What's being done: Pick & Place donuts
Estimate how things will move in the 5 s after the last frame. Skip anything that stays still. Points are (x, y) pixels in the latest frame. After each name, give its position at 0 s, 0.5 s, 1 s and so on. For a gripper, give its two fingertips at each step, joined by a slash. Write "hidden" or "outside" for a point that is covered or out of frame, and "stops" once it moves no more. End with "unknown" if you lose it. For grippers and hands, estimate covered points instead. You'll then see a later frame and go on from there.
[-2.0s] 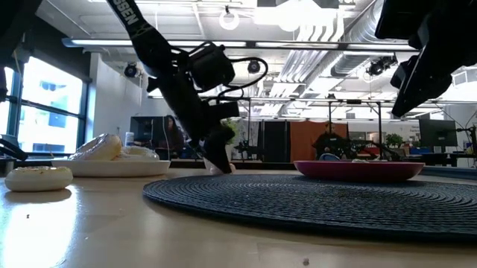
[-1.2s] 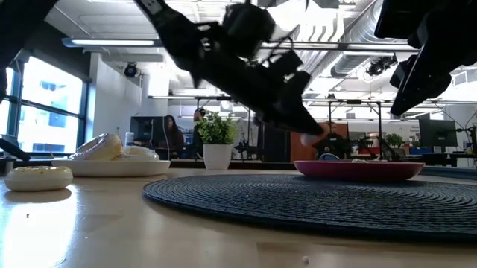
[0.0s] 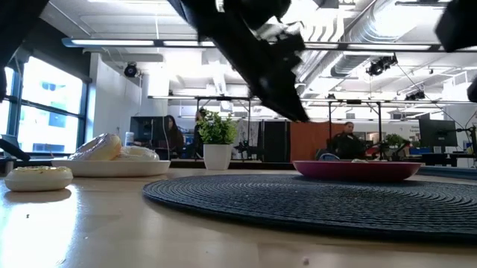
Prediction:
green-iced donut: hidden hidden hidden (381, 115) (346, 156) (333, 154) (323, 152) hidden hidden hidden hidden
cream donut with yellow icing: (39, 179) (39, 179) (39, 179) (39, 179) (39, 179) (39, 179) (39, 179) (39, 179) (39, 179) (41, 179) (105, 139)
red plate: (358, 170) (358, 170) (358, 170) (358, 170) (358, 170) (352, 171) (348, 171) stops
robot's left gripper: (299, 120)/(307, 121) (213, 39)/(214, 30) (140, 8)/outside (94, 90)/(89, 84) (92, 108)/(86, 101) (93, 108)/(87, 100) (94, 107)/(88, 99) (94, 107)/(88, 99) (83, 114)/(69, 105) (81, 172)/(60, 174) (73, 184)/(72, 184)
robot's right gripper: outside outside outside (383, 116)/(383, 117) (345, 160)/(345, 160) (340, 165)/(341, 166) (321, 154)/(322, 155) (321, 154)/(325, 158) (305, 137)/(309, 147) (302, 128)/(305, 139) (299, 126)/(302, 136)

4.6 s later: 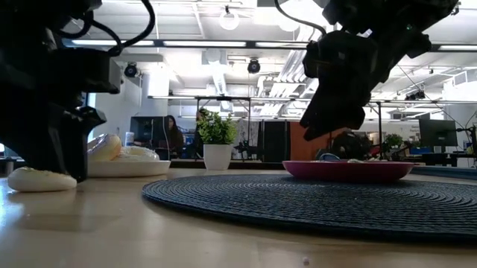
cream donut with yellow icing: (42, 179) (121, 128) (200, 77) (233, 56) (254, 42) (257, 32) (259, 20) (262, 10) (263, 13) (271, 56) (301, 114)
robot's left gripper: (80, 181)/(59, 184) (89, 172)/(87, 172) (214, 72)/(214, 72) (241, 66)/(241, 66) (263, 40)/(263, 40) (265, 31)/(265, 31) (263, 30)/(263, 30) (269, 11)/(269, 10) (269, 10)/(269, 9) (268, 32)/(270, 17) (257, 61)/(259, 47)
robot's right gripper: (302, 128)/(305, 139) (295, 120)/(296, 129) (294, 63)/(276, 61) (290, 51)/(274, 41) (292, 42)/(274, 32) (286, 28)/(273, 20) (279, 16)/(270, 11) (276, 3)/outside (275, 1)/outside (275, 38)/(274, 38) (307, 115)/(307, 115)

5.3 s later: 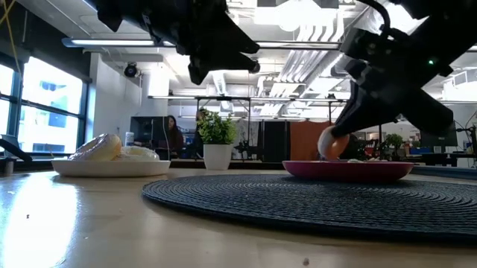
cream donut with yellow icing: (333, 143) (362, 159) (363, 163) (364, 165) stops
robot's left gripper: (255, 65)/(258, 52) (255, 66)/(258, 52) (255, 64)/(257, 49) (226, 28)/(225, 8) outside (97, 18)/(88, 5) (112, 39)/(104, 29) (115, 51)/(105, 41) (117, 57)/(107, 47) (117, 59)/(107, 50) (116, 63)/(106, 55)
robot's right gripper: (333, 135)/(333, 134) (361, 152)/(360, 152) (358, 153)/(354, 145) (356, 132)/(343, 126) (342, 4)/(329, 13) (373, 10)/(361, 23) (403, 0)/(386, 19) (407, 15)/(389, 31) (401, 31)/(386, 44) (394, 36)/(381, 47) (394, 36)/(381, 47)

